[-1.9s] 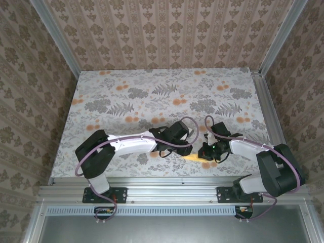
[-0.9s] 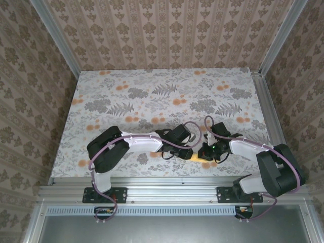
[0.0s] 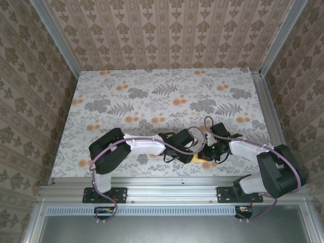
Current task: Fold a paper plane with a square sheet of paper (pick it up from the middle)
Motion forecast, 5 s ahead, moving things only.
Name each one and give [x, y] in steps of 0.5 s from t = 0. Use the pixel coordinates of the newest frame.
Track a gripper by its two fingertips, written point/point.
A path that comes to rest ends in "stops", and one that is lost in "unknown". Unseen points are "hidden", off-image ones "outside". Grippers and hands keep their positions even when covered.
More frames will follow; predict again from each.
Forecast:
robot's right gripper: [198, 158]/[198, 158] [198, 158]/[199, 159] [199, 158]/[200, 159] [200, 160]/[200, 160] [200, 162]/[201, 162] [200, 162]/[201, 162] [200, 162]/[201, 162] [200, 162]/[200, 162] [200, 162]/[200, 162] [201, 161]/[204, 162] [201, 155]/[201, 155]

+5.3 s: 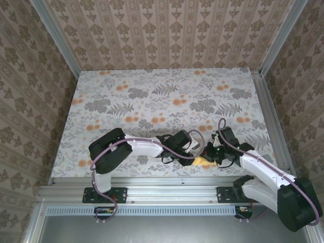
yellow folded paper plane: [204, 161] [204, 160] [204, 160] [204, 160] [204, 160] [204, 161] [202, 162] [200, 162] [198, 162] [197, 162] [196, 162]
robot's left gripper: [190, 160]/[192, 162] [191, 160]/[192, 162] [191, 160]/[192, 161] [191, 160]/[192, 161] [191, 160]/[192, 161] [189, 161]/[190, 162] [184, 163]/[185, 164] [184, 163]/[185, 164] [184, 163]/[185, 164] [184, 163]/[185, 164] [180, 164]/[182, 165]
robot's right gripper: [199, 156]/[199, 156] [204, 159]/[204, 159] [204, 156]/[204, 156] [199, 154]/[200, 154] [205, 155]/[205, 155] [211, 153]/[212, 153] [212, 153]/[212, 154] [201, 153]/[201, 153] [193, 160]/[193, 160] [194, 159]/[194, 159] [193, 157]/[193, 157]

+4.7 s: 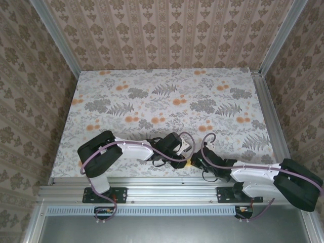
yellow folded paper plane: [196, 162] [195, 162] [194, 162] [194, 161] [195, 161] [197, 161] [198, 160] [199, 159] [201, 157] [203, 156] [203, 155]
robot's left gripper: [183, 163]/[184, 164] [179, 164]/[181, 165] [174, 166]/[176, 167] [170, 168]/[171, 169] [180, 159]/[181, 160] [186, 163]/[187, 164] [185, 168]/[185, 169] [183, 167]/[184, 168] [182, 158]/[186, 162] [187, 154]/[192, 160] [190, 157]/[192, 160]
robot's right gripper: [193, 158]/[193, 158] [193, 158]/[193, 158] [193, 157]/[193, 157] [193, 157]/[194, 157] [194, 157]/[195, 157] [195, 157]/[196, 157] [198, 155]/[198, 156] [200, 153]/[201, 153] [201, 144]/[203, 145] [207, 142]/[214, 146] [207, 146]/[215, 151]

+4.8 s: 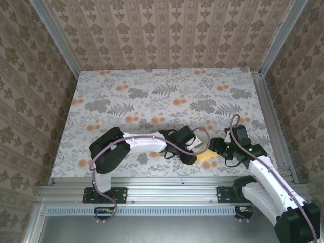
yellow folded paper plane: [204, 156] [202, 154] [201, 152] [200, 152] [199, 152] [198, 152] [197, 152] [195, 146] [188, 136] [176, 132] [177, 132]
robot's left gripper: [189, 155]/[193, 161] [190, 157]/[190, 158] [187, 156]/[187, 156] [188, 156]/[188, 156] [187, 156]/[187, 156] [187, 156]/[187, 156] [187, 157]/[187, 157] [186, 155]/[188, 156] [171, 141]/[178, 144] [145, 129]/[154, 130] [142, 131]/[152, 131]
robot's right gripper: [208, 145]/[215, 150] [205, 147]/[213, 152] [199, 154]/[207, 160] [195, 152]/[203, 159] [193, 152]/[200, 157] [191, 151]/[195, 156] [191, 155]/[194, 158] [191, 155]/[192, 156] [187, 142]/[188, 142] [175, 137]/[177, 137] [173, 137]/[178, 136]

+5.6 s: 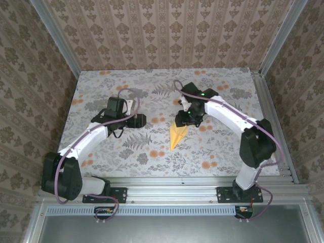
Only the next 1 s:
robot's left gripper: [130, 119]/[144, 120] [98, 115]/[116, 113] [99, 114]/[116, 113]
robot's right gripper: [178, 126]/[187, 125] [203, 112]/[218, 111] [219, 108]/[237, 110]

